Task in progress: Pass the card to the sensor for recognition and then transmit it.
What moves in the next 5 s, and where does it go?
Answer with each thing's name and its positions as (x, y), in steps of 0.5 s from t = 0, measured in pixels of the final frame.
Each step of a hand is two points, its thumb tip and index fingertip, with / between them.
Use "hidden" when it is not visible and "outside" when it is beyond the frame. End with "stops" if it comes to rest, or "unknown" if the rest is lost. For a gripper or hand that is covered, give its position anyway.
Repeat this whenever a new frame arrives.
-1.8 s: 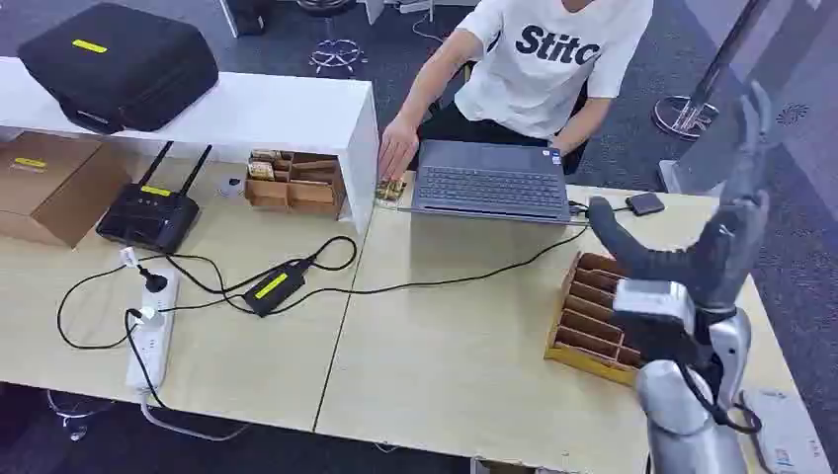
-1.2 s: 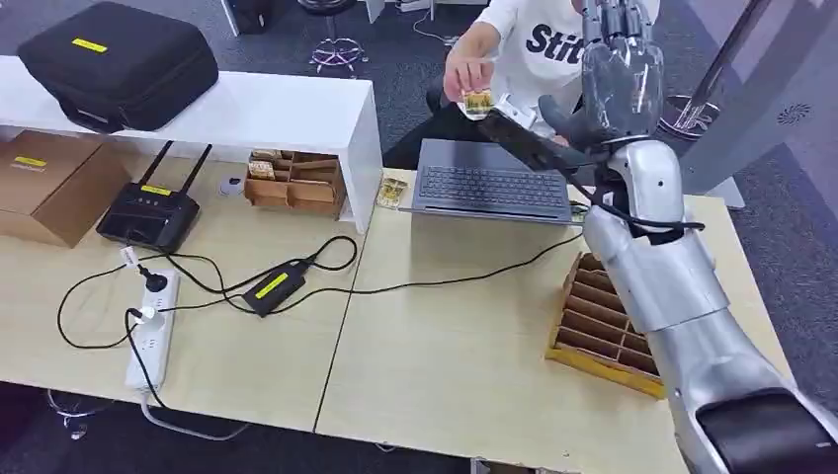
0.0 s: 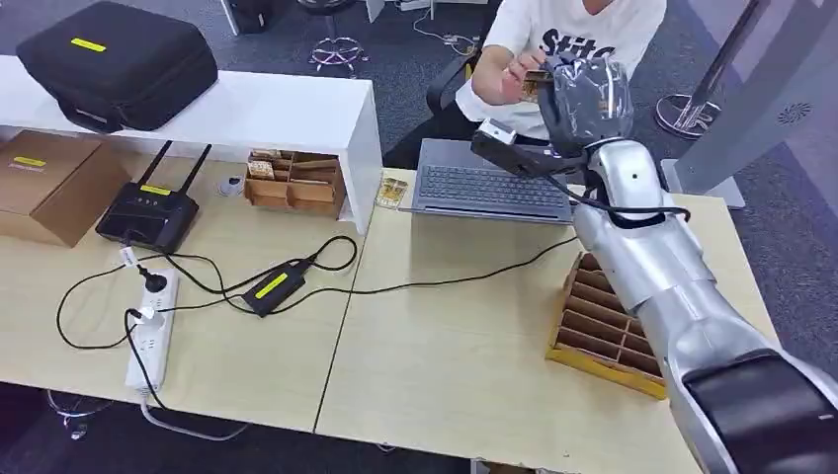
yellow printed card: (546, 85) (592, 124) (779, 254) (791, 308) (803, 362) (812, 382) (821, 392) (824, 393) (769, 259) (655, 147) (527, 107)
robot hand: (546, 92)/(550, 71) (592, 136)/(600, 118) (801, 267)/(812, 255) (812, 321)/(822, 308) (823, 375)/(832, 360) outside outside outside (744, 183)/(750, 162) (665, 159)/(667, 136) (534, 118)/(529, 91)
human hand on the left: (524, 89)/(538, 67) (477, 155)/(484, 161) (477, 155)/(484, 161) (477, 155)/(484, 161) (477, 155)/(484, 161) (477, 155)/(484, 161) (477, 155)/(484, 161) (477, 155)/(484, 161) (475, 129)/(477, 141) (472, 103)/(472, 123) (469, 89)/(470, 117)

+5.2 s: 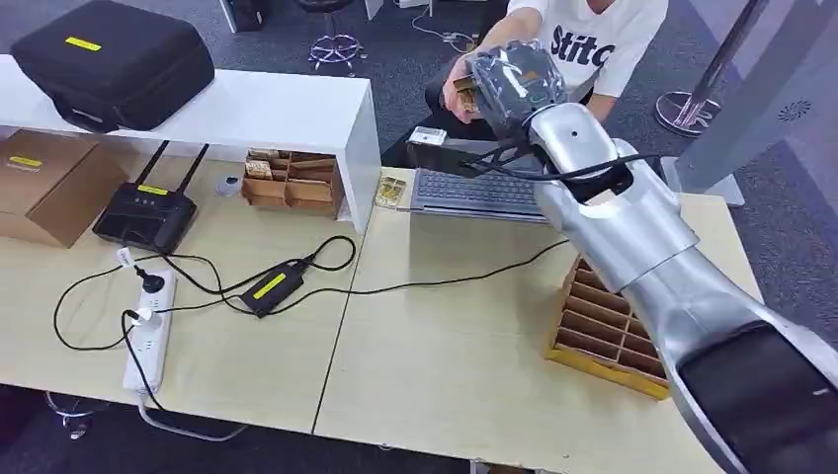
yellow printed card: (475, 90) hidden hidden hidden (424, 132) (405, 175) (391, 195) stops
wooden slotted organizer box: (628, 327) (628, 327) (628, 327) (628, 327) (628, 327) (628, 327) (628, 327) (628, 327) (628, 325) (632, 325) (646, 326)
robot hand: (482, 102)/(474, 73) (464, 116)/(445, 80) (470, 112)/(447, 70) (539, 148)/(533, 80) (622, 196)/(639, 96) (648, 276)/(681, 189) (655, 298)/(689, 214) (650, 320)/(672, 237) (634, 312)/(648, 229) (638, 311)/(651, 227) (658, 312)/(674, 229)
human hand on the left: (467, 84)/(469, 114) (450, 99)/(452, 116) (480, 134)/(475, 145) (468, 132)/(459, 143) (443, 119)/(431, 131) (426, 158)/(413, 169) (415, 184)/(400, 193) (410, 168)/(395, 177) (418, 135)/(404, 140) (427, 147)/(414, 156) (429, 158)/(418, 169)

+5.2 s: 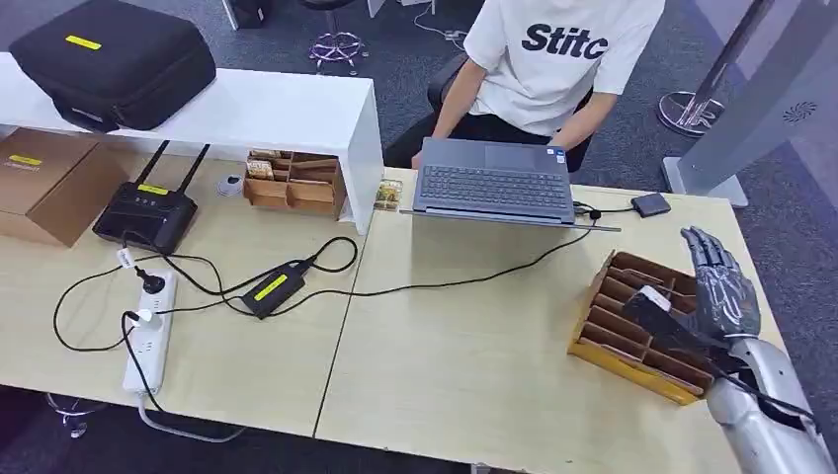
yellow printed card: hidden hidden hidden hidden hidden hidden hidden hidden (651, 257) (611, 129) hidden
wooden slotted organizer box: (652, 327) (666, 330) (669, 331) (669, 331) (670, 333) (675, 342) (680, 351) (678, 356) stops
robot hand: (666, 312)/(683, 230) (683, 317)/(701, 235) (686, 318)/(704, 236) (674, 314)/(690, 230) (661, 307)/(674, 228) (658, 299)/(664, 250) (655, 291)/(653, 271) (657, 290)/(654, 272) (654, 259)/(651, 239) (617, 136)/(611, 108) (507, 106)/(496, 81)
human hand on the left: (429, 158)/(419, 170) (431, 158)/(420, 170) (431, 158)/(420, 170) (431, 158)/(420, 170) (431, 158)/(420, 170) (431, 158)/(420, 170) (431, 158)/(420, 170) (437, 145)/(429, 157) (482, 93)/(483, 103) (554, 111)/(568, 107) (492, 89)/(499, 115)

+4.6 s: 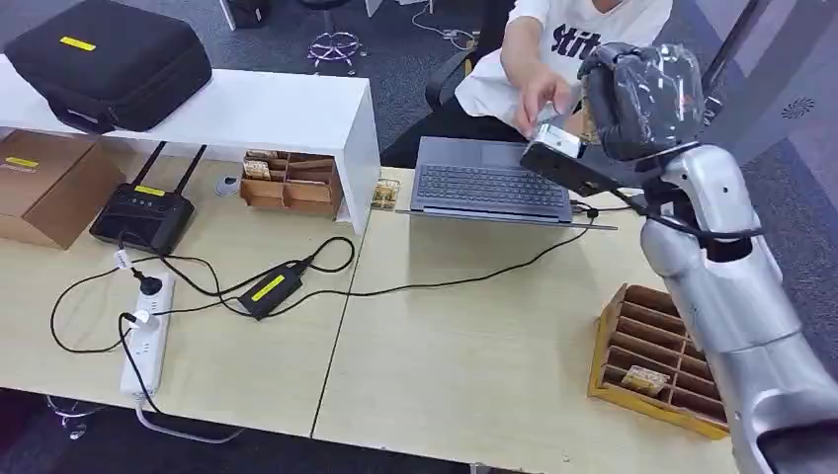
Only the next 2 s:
yellow printed card: (593, 117) hidden hidden hidden (462, 148)
robot hand: (597, 123)/(591, 94) (484, 102)/(473, 77) (475, 132)/(462, 105) (470, 138)/(448, 88) (467, 141)/(440, 79)
human hand on the left: (551, 111)/(568, 107) (477, 84)/(482, 117) (467, 119)/(474, 141) (468, 126)/(467, 146) (469, 130)/(463, 148)

